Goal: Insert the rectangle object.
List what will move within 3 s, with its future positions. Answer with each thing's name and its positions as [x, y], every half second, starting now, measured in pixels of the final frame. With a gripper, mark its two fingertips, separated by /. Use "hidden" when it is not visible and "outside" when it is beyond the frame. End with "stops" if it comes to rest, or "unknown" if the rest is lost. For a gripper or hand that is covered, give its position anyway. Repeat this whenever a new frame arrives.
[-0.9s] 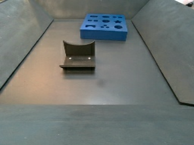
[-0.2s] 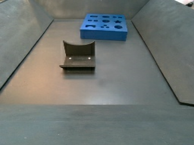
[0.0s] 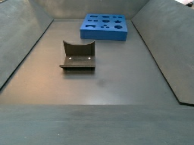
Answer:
gray-blue rectangular peg: hidden hidden hidden hidden [91, 4] [92, 6] [95, 7]
robot gripper: outside outside outside outside [86, 2]/[95, 2] [88, 4]/[97, 5] [91, 6]/[99, 7]

